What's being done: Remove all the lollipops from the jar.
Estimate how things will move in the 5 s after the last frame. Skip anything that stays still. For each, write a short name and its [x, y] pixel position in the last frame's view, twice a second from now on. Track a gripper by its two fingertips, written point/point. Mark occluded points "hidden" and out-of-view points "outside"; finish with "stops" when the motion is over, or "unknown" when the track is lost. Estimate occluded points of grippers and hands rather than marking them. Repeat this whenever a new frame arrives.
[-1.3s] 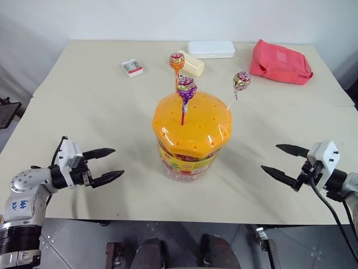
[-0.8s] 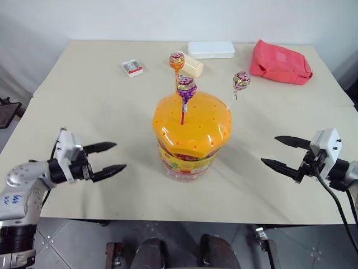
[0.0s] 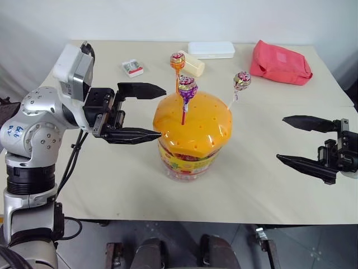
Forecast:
purple lollipop: [186, 96] [191, 95] [187, 71] [138, 57] [94, 98] [81, 138] [81, 138] hidden hidden hidden [81, 138]
orange lollipop: [177, 68] [182, 68] [183, 68] [183, 68] [184, 68] [185, 67] [185, 67] [185, 67] [173, 72] [138, 85] [103, 99]
pink and gold lollipop with white stick: [239, 87] [244, 87] [245, 87] [245, 87] [246, 87] [247, 87] [247, 87] [247, 87] [246, 88] [243, 90] [240, 93]
left gripper: [167, 93]/[162, 134] [188, 103]/[184, 128] [190, 82]/[191, 94] [141, 66]/[144, 71] [97, 104]/[98, 106] [94, 128]/[96, 131] [133, 80]/[139, 97] [173, 63]/[179, 85] [183, 73]/[184, 84] [145, 88]/[147, 95] [107, 103]/[109, 105]
right gripper: [282, 119]/[276, 156] [272, 117]/[265, 160] [272, 112]/[262, 155] [271, 108]/[262, 148] [263, 106]/[256, 145] [260, 104]/[253, 141] [274, 98]/[265, 136] [290, 97]/[274, 135] [297, 98]/[279, 136] [295, 97]/[279, 136] [294, 96]/[279, 135]

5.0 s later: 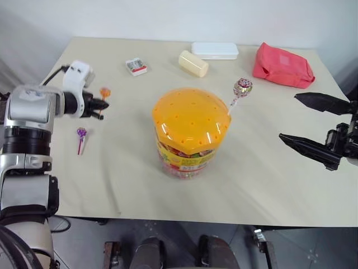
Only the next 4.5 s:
orange lollipop: [103, 99] [98, 129] [100, 140] [99, 141] [100, 141] [100, 140] [99, 141] stops
pink and gold lollipop with white stick: [240, 93] [241, 93] [240, 93] [237, 93] [237, 94] [250, 68] [288, 92] [301, 124] [290, 130] [285, 133]
left gripper: [107, 103]/[109, 105] [103, 132]/[105, 134] [105, 131]/[107, 134] [108, 99]/[113, 117] [110, 95]/[112, 127] [112, 103]/[110, 137] [113, 100]/[110, 133] [113, 99]/[110, 131] [115, 97]/[112, 130] [115, 96]/[116, 126]
right gripper: [294, 96]/[279, 135] [281, 95]/[269, 133] [278, 94]/[266, 132] [266, 90]/[255, 126] [239, 89]/[232, 112] [238, 66]/[234, 75] [281, 92]/[278, 96] [308, 126]/[300, 130] [316, 135]/[297, 143] [311, 124]/[287, 136]

